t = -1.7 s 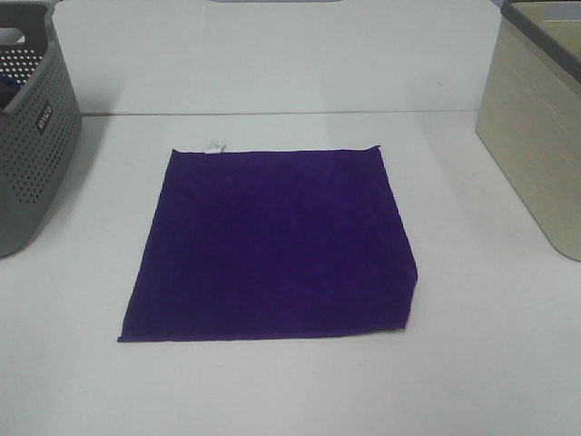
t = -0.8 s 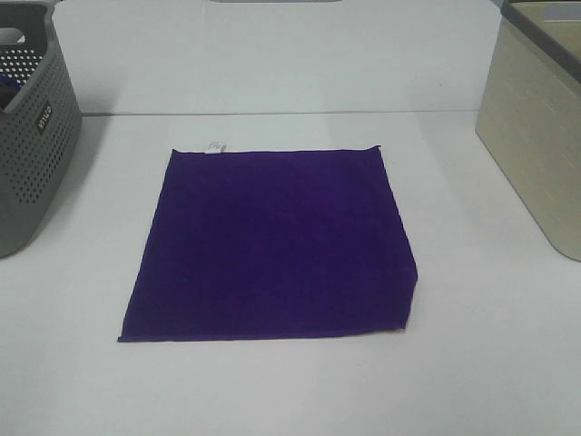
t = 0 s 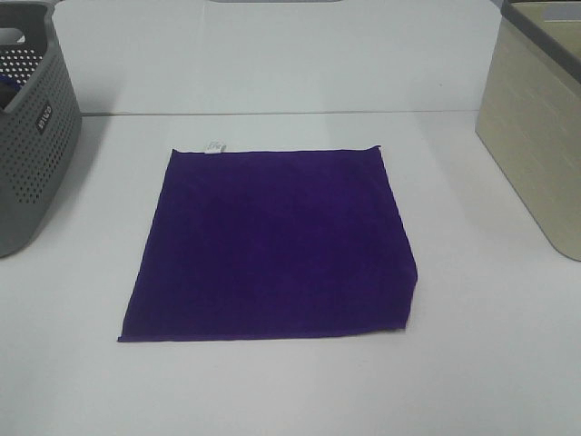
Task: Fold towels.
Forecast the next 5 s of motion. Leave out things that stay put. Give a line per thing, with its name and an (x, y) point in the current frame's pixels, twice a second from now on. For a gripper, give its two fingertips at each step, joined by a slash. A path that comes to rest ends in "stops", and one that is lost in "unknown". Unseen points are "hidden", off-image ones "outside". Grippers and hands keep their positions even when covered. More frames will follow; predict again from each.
left gripper: outside outside outside outside outside outside outside (90, 198)/(20, 221) (123, 269)/(61, 287) (129, 284)/(69, 300) (137, 282)/(78, 302)
right gripper: outside outside outside outside outside outside outside (465, 157)/(539, 194) (431, 213)/(499, 249) (418, 260)/(482, 297) (404, 262)/(463, 304)

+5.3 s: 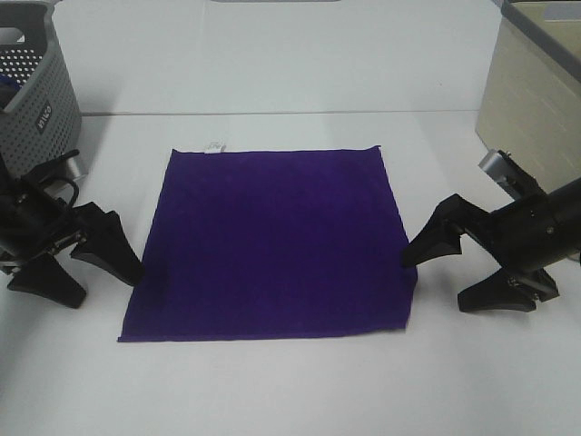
purple towel: (273, 247) (274, 247) (281, 245) (283, 249) (282, 237) (282, 207) (283, 176) (284, 172) (284, 179) stops
left gripper: (139, 281)/(81, 302) (189, 286)/(128, 304) (223, 306)/(189, 313) (207, 324)/(196, 324) (197, 293)/(188, 292) (201, 225)/(192, 224) (205, 157)/(196, 156) (205, 154)/(197, 152) (211, 168)/(186, 162) (186, 160)/(142, 163) (180, 172)/(137, 186)
right gripper: (403, 261)/(461, 303) (368, 268)/(424, 302) (349, 294)/(385, 304) (361, 313)/(378, 312) (362, 283)/(375, 281) (361, 216)/(372, 214) (360, 149)/(369, 148) (364, 142)/(371, 141) (358, 148)/(385, 150) (353, 138)/(402, 140) (351, 133)/(405, 137)

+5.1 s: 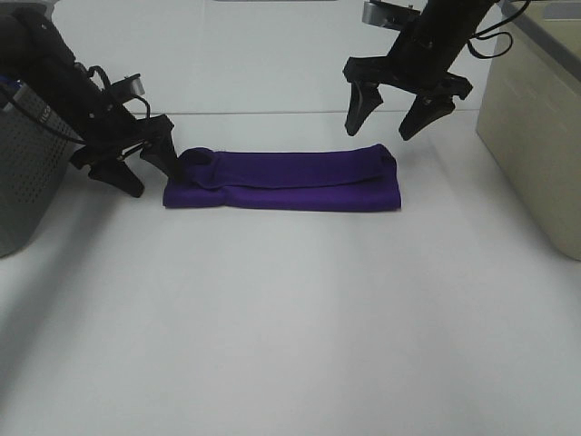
purple towel: (284, 180) (294, 180) (301, 180) (282, 169) (281, 162) (308, 172) (318, 177) (322, 179) (327, 183) stops
left gripper: (180, 177)/(139, 193) (219, 178)/(183, 190) (236, 182)/(214, 188) (214, 148)/(206, 151) (241, 129)/(234, 130) (329, 136)/(295, 134) (354, 130)/(304, 126) (367, 144)/(321, 141) (399, 173)/(357, 171) (359, 141)/(314, 139) (273, 70)/(218, 64)
right gripper: (350, 133)/(405, 137) (348, 134)/(403, 141) (347, 136)/(401, 143) (349, 118)/(405, 126) (356, 76)/(414, 85) (361, 29)/(422, 41) outside outside outside outside outside

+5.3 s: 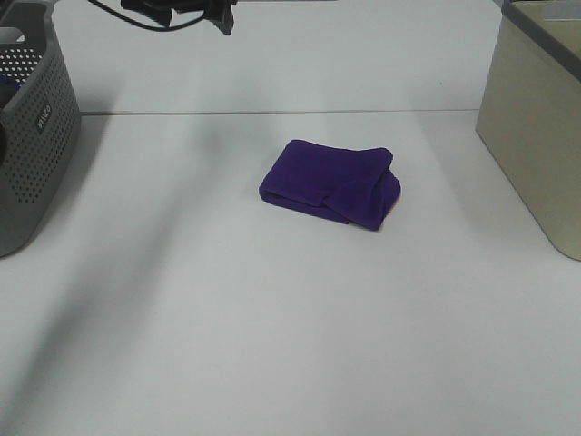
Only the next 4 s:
left gripper: (227, 32)/(166, 24) (212, 15)/(145, 5) outside outside outside outside outside outside outside

